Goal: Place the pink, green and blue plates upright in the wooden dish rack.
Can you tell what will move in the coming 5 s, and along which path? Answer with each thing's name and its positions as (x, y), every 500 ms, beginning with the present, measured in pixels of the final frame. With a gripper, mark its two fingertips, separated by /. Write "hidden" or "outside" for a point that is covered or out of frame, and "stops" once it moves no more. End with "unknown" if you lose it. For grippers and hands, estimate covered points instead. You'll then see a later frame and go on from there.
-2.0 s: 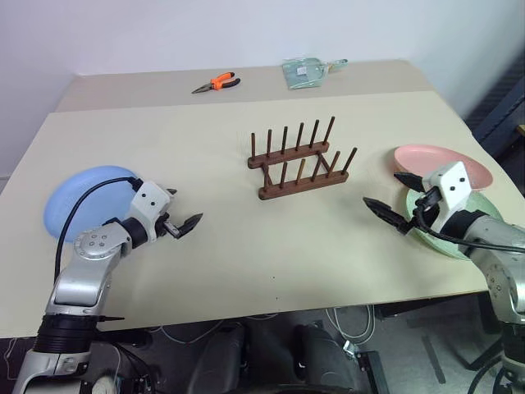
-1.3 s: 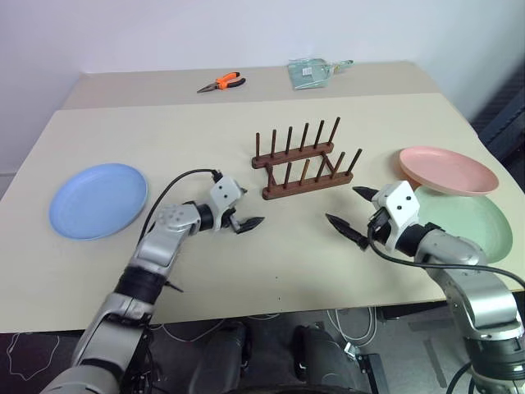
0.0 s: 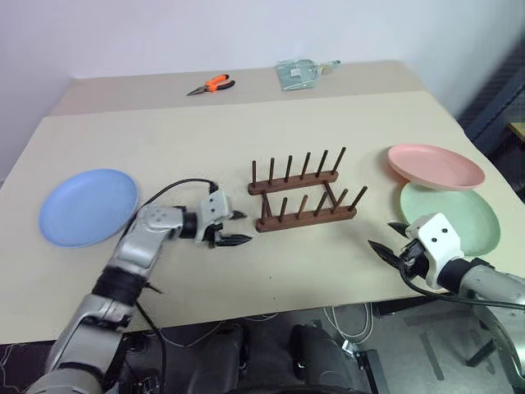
wooden dish rack: (303, 196) (310, 192) (306, 167) (307, 167) (307, 167) (308, 167) (307, 167) (307, 167) (307, 167) (307, 167) (302, 167)
pink plate: (436, 167) (448, 172) (448, 172) (446, 158) (430, 86) (386, 86) (368, 120) (357, 138) (358, 137) (358, 136) (352, 135)
green plate: (450, 218) (460, 225) (460, 225) (462, 225) (461, 224) (464, 225) (463, 224) (463, 223) (471, 219) (450, 56) (315, 93)
blue plate: (89, 208) (101, 201) (101, 201) (101, 201) (101, 201) (102, 200) (101, 201) (101, 201) (101, 201) (101, 201) (94, 205)
left gripper: (253, 238)/(247, 216) (274, 237)/(272, 230) (271, 205)/(267, 200) (277, 218)/(273, 213) (274, 214)/(270, 208) (274, 214)/(271, 207) (277, 216)/(273, 209) (276, 218)/(272, 212) (281, 220)/(276, 213) (257, 214)/(253, 208) (236, 206)/(230, 198)
right gripper: (368, 240)/(387, 223) (349, 227)/(352, 223) (360, 196)/(367, 189) (424, 179)/(444, 160) (411, 128)/(426, 120) (377, 118)/(388, 115) (381, 144)/(396, 138) (413, 175)/(441, 161) (431, 218)/(437, 213) (441, 46)/(455, 45) (317, 69)/(333, 70)

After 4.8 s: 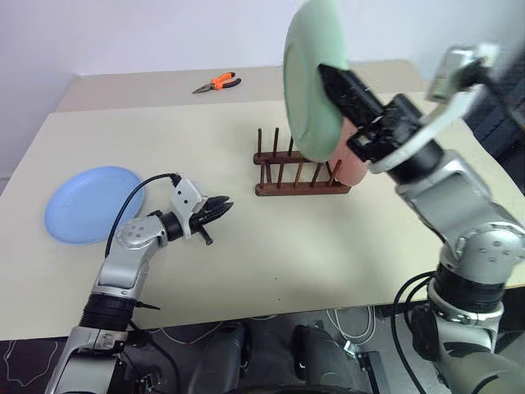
wooden dish rack: (302, 167) (301, 167) (299, 167) (299, 167) (301, 167) (298, 167) (295, 167) stops
pink plate: (352, 135) (351, 135) (349, 135) (349, 135) (352, 135) (348, 135) (344, 134) (338, 133) stops
green plate: (316, 79) (314, 113) (311, 134) (310, 135) (312, 135) (309, 134) (305, 134) (299, 133) stops
blue plate: (94, 204) (93, 205) (90, 207) (90, 206) (103, 196) (149, 165) (196, 134) (227, 115) (244, 123) (261, 131) (271, 135)
left gripper: (233, 203)/(229, 197) (241, 211)/(232, 201) (182, 198)/(167, 191) (84, 191)/(70, 195) (88, 215)/(85, 221) (122, 169)/(119, 171) (157, 123)/(154, 121) (135, 86)/(129, 82) (162, 129)/(153, 123) (190, 172)/(176, 165) (209, 199)/(193, 190)
right gripper: (319, 66)/(331, 66) (315, 75)/(336, 75) (295, 110)/(321, 89) (263, 163)/(284, 112) (249, 175)/(265, 130) (244, 173)/(253, 142) (240, 171)/(242, 154) (237, 167)/(237, 159) (238, 157)/(252, 147) (239, 147)/(268, 135) (238, 137)/(278, 124)

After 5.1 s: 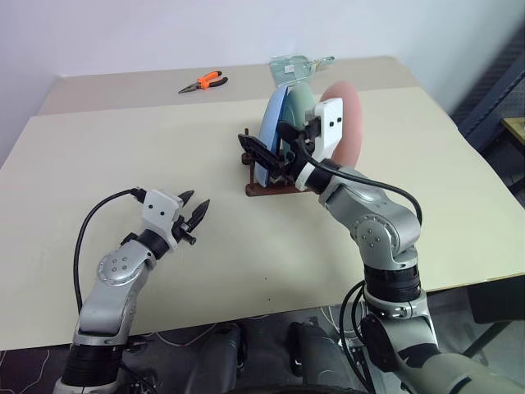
pink plate: (340, 131) (344, 113) (344, 109) (342, 108) (343, 108) (344, 108) (347, 109) (351, 109) stops
green plate: (299, 132) (310, 130) (311, 132) (310, 132) (312, 132) (313, 132) (317, 132) (320, 132) (315, 130) (307, 128) (304, 128)
blue plate: (271, 135) (268, 124) (269, 111) (259, 98) (258, 114) (260, 132) (263, 132) stops
left gripper: (210, 199)/(194, 190) (211, 199)/(195, 191) (211, 201)/(196, 192) (213, 202)/(197, 193) (213, 203)/(198, 194) (213, 204)/(199, 195) (218, 205)/(203, 195) (222, 205)/(208, 195) (225, 207)/(211, 196) stops
right gripper: (238, 135)/(278, 122) (255, 120)/(268, 118) (260, 109)/(268, 109) (255, 102)/(263, 101) (258, 106)/(266, 104) (260, 117)/(276, 111) (294, 128)/(305, 123) (328, 140)/(334, 135) (340, 146)/(342, 141) (332, 155)/(334, 149) (364, 160)/(367, 155)

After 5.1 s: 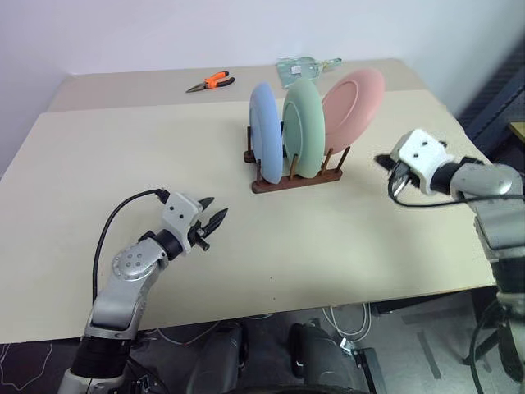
wooden dish rack: (297, 162) (297, 162) (297, 162) (297, 162) (297, 162) (297, 162) (297, 162) (305, 163) stops
pink plate: (352, 111) (354, 111) (346, 110) (350, 111) (352, 111) (352, 111) (352, 111) (357, 106) (359, 103) (363, 100) (359, 117)
green plate: (304, 128) (305, 128) (305, 128) (306, 128) (306, 128) (306, 128) (306, 128) (326, 132) (335, 135) (327, 132) (323, 133)
blue plate: (266, 133) (267, 133) (267, 133) (268, 133) (268, 133) (268, 133) (268, 133) (285, 129) (299, 132) stops
right gripper: (374, 159)/(377, 155) (383, 96)/(386, 91) (363, 98)/(367, 92) (375, 112)/(377, 108) (384, 111)/(390, 106) (369, 107)/(376, 103) (354, 102)/(362, 100) (356, 102)/(362, 99) (357, 102)/(363, 98) (358, 98)/(365, 96) (357, 116)/(365, 115)

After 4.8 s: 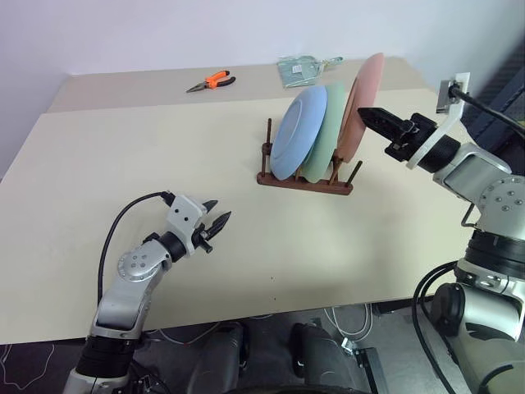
wooden dish rack: (308, 164) (305, 167) (303, 167) (303, 167) (303, 168) (303, 168) (303, 168) (303, 168) (294, 165) (286, 160) (285, 160)
pink plate: (360, 108) (358, 129) (358, 126) (356, 133) (354, 141) (359, 145) (355, 146) (354, 146) (342, 144) (331, 142) (330, 142)
green plate: (323, 131) (322, 135) (319, 136) (318, 137) (319, 137) (321, 137) (320, 137) (327, 139) (321, 137) (310, 134) (308, 134)
blue plate: (299, 132) (298, 133) (295, 134) (295, 134) (295, 134) (297, 134) (297, 134) (296, 133) (287, 130) (277, 126) (275, 126)
left gripper: (231, 212)/(218, 201) (231, 212)/(218, 201) (231, 213)/(218, 201) (233, 211)/(221, 199) (233, 210)/(221, 199) (233, 210)/(221, 198) (237, 207)/(224, 195) stops
right gripper: (358, 109)/(365, 108) (357, 127)/(364, 126) (354, 132)/(361, 130) (348, 147)/(358, 144) (344, 159)/(357, 158) (376, 145)/(394, 136) (404, 128)/(407, 123) (341, 149)/(344, 144) (291, 157)/(294, 152) (291, 154)/(294, 150) (304, 195)/(305, 190)

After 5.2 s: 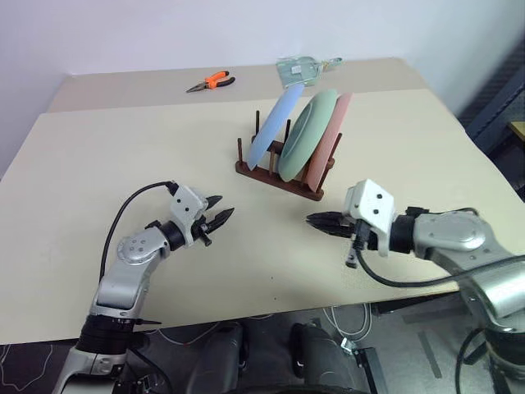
wooden dish rack: (285, 160) (286, 160) (297, 157) (296, 157) (297, 157) (297, 157) (294, 158) stops
pink plate: (330, 142) (331, 142) (342, 129) (344, 129) (359, 131) (366, 132) (362, 134) stops
green plate: (308, 135) (311, 135) (320, 127) (319, 127) (325, 128) (325, 134) (304, 121) stops
blue plate: (275, 126) (278, 126) (287, 126) (286, 126) (287, 126) (287, 126) (281, 123) (264, 121) stops
left gripper: (235, 208)/(222, 196) (234, 210)/(222, 198) (239, 213)/(227, 202) (241, 215)/(229, 204) stops
right gripper: (306, 221)/(307, 216) (302, 204)/(305, 200) (336, 191)/(340, 187) (337, 183)/(341, 180) (321, 172)/(325, 167) (322, 172)/(326, 167) (305, 155)/(309, 151) (302, 156)/(306, 152) (322, 163)/(326, 158) (358, 172)/(362, 169) (347, 157)/(350, 154)

